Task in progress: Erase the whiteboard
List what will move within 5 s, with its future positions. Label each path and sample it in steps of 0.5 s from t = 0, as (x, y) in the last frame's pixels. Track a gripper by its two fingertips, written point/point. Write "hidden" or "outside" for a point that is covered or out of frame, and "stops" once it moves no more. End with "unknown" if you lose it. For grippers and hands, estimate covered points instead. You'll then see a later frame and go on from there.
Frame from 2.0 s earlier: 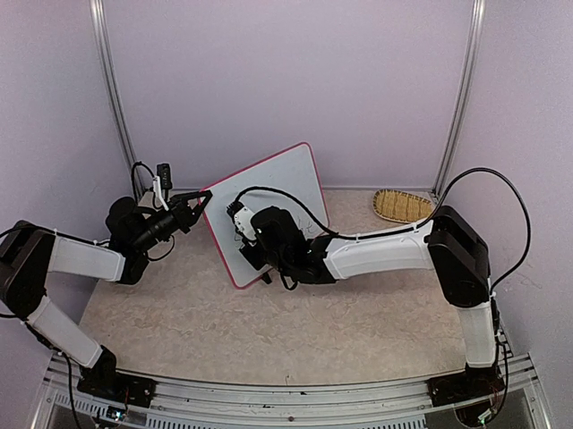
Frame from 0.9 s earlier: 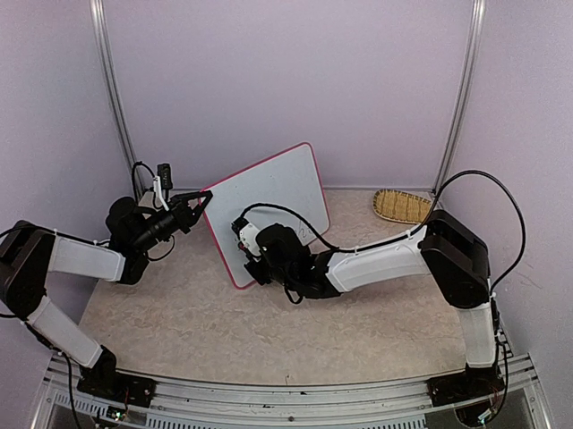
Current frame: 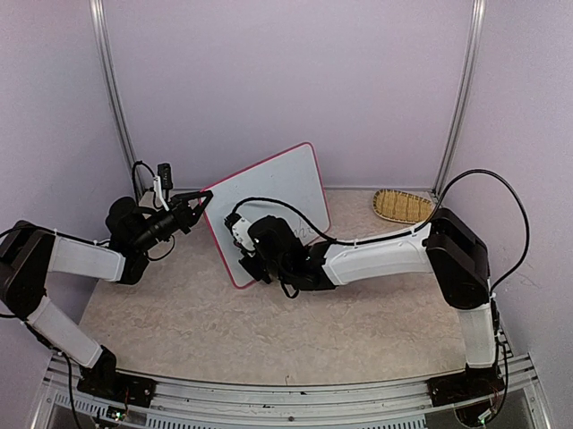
robot's right gripper: (246, 247)/(251, 243) (236, 228)/(241, 224) (250, 261)/(254, 257) (250, 263)/(254, 259) (235, 239)/(240, 234) (248, 267)/(252, 262) (232, 252)/(236, 246) (230, 245)/(234, 240) (240, 267)/(243, 261) (251, 281)/(254, 276) (253, 282)/(256, 277)

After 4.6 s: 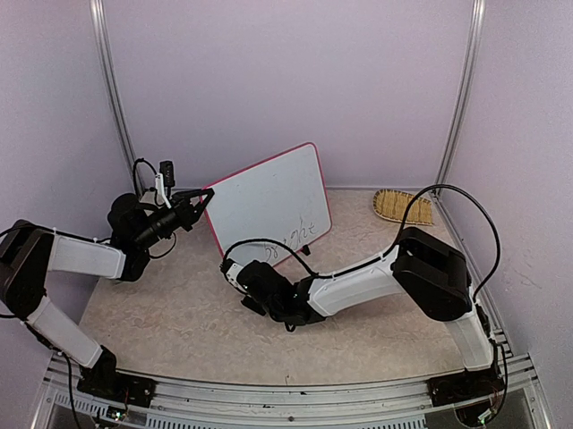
red and black eraser: hidden hidden hidden (261, 248) (240, 256) (245, 251) (258, 238) (263, 245) (264, 254) hidden hidden
robot's right gripper: (252, 282)/(255, 277) (252, 281)/(256, 276) (243, 253)/(247, 248) (261, 250)/(266, 246) (239, 259)/(244, 255) (247, 252)/(251, 248) (264, 233)/(268, 229) (266, 245)/(270, 241) (270, 256)/(274, 252) (276, 268)/(280, 264) (276, 267)/(280, 263)

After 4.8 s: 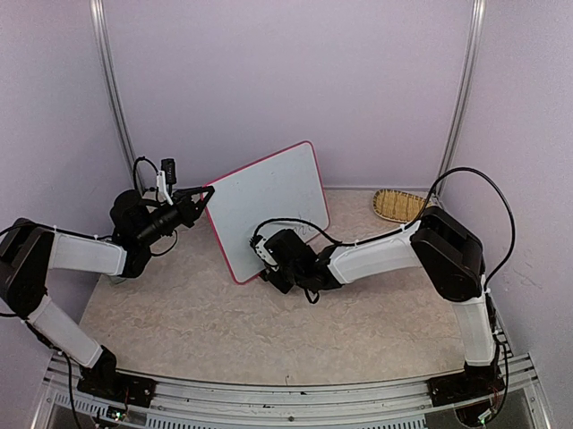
red and black eraser: hidden (262, 248) (259, 238) (261, 243) (263, 246) (260, 235) (258, 224) (252, 226) (251, 235) (262, 248) (274, 261)
robot's right gripper: (276, 268)/(280, 264) (270, 253)/(274, 249) (263, 236)/(267, 232) (264, 238)/(268, 234) (271, 256)/(274, 252) (271, 246)/(275, 242) (265, 230)/(269, 226) (253, 217)/(257, 213) (252, 230)/(256, 227) (267, 252)/(271, 249) (281, 265)/(284, 261)

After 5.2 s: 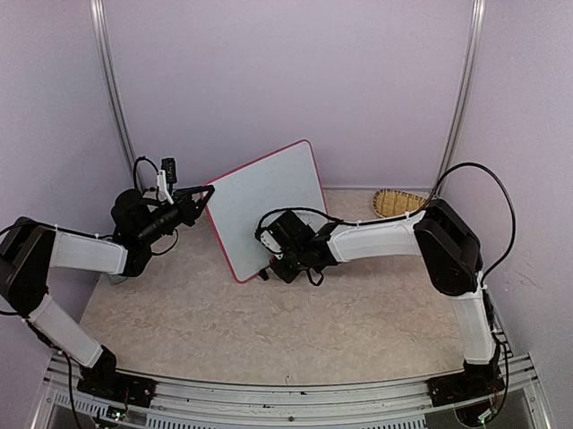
red and black eraser: (275, 262) hidden hidden hidden hidden (262, 233) (265, 235) (271, 239) (276, 243) (276, 241) (273, 232)
robot's right gripper: (281, 265)/(285, 261) (275, 267)/(278, 263) (275, 258)/(278, 254) (282, 266)/(285, 262) (281, 265)/(284, 262) (275, 248)/(278, 244) (267, 232)/(271, 228) (284, 252)/(288, 248) (284, 254)/(287, 251) (282, 245)/(285, 242) (274, 232)/(278, 229)

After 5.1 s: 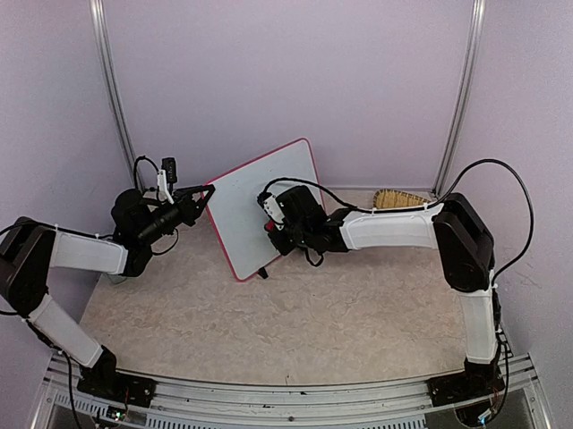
pink-framed whiteboard: (267, 207) (267, 207) (267, 207) (267, 207) (267, 207) (267, 207) (268, 206) (269, 206) (265, 207) (258, 210) (251, 216)
red and black eraser: (272, 231) (278, 245) (279, 249) (278, 239) (277, 226) (280, 225) (287, 242) (287, 238) (285, 225) (286, 227) (287, 231)
robot's left gripper: (211, 188)/(213, 188) (212, 188)/(213, 188) (212, 188)/(213, 188) (212, 188)/(213, 188) (212, 188)/(213, 188) (212, 188)/(213, 188) (212, 186)/(213, 186) (213, 186)/(215, 186) (211, 186)/(213, 186) (204, 192)/(206, 192) (200, 203)/(202, 203)
robot's right gripper: (274, 232)/(278, 229) (285, 259)/(288, 256) (284, 254)/(288, 251) (279, 246)/(283, 243) (276, 220)/(280, 218) (283, 231)/(287, 229) (287, 244)/(291, 242) (290, 245)/(294, 242) (284, 224)/(288, 222) (286, 228)/(290, 226) (288, 231)/(292, 229)

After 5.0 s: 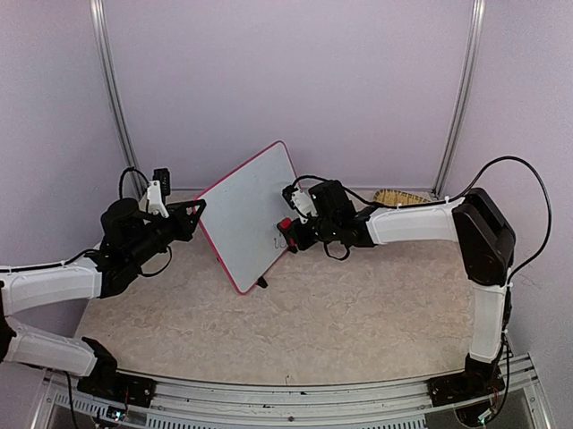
pink-framed whiteboard: (251, 215) (246, 220) (244, 223) (239, 223) (238, 224) (237, 225) (232, 227) stops
red and black eraser: (287, 231) (287, 231) (272, 238) (273, 251) (273, 254) (272, 253) (273, 244) (279, 241) (280, 240) (284, 236) (286, 231)
robot's left gripper: (201, 202)/(202, 202) (195, 208)/(197, 208) (191, 210)/(193, 210) (187, 211)/(189, 211) (186, 212)/(188, 212) (184, 212)/(186, 212) (176, 214)/(178, 214) (163, 225)/(175, 222) (149, 215)/(177, 204) (171, 162)/(205, 155) (199, 178)/(222, 176)
robot's right gripper: (288, 231)/(292, 229) (287, 232)/(290, 229) (273, 238)/(277, 235) (273, 251)/(276, 248) (276, 266)/(279, 263) (271, 254)/(274, 251) (276, 245)/(279, 242) (279, 242)/(282, 239) (281, 243)/(284, 240) (285, 238)/(288, 235) (287, 232)/(290, 229)

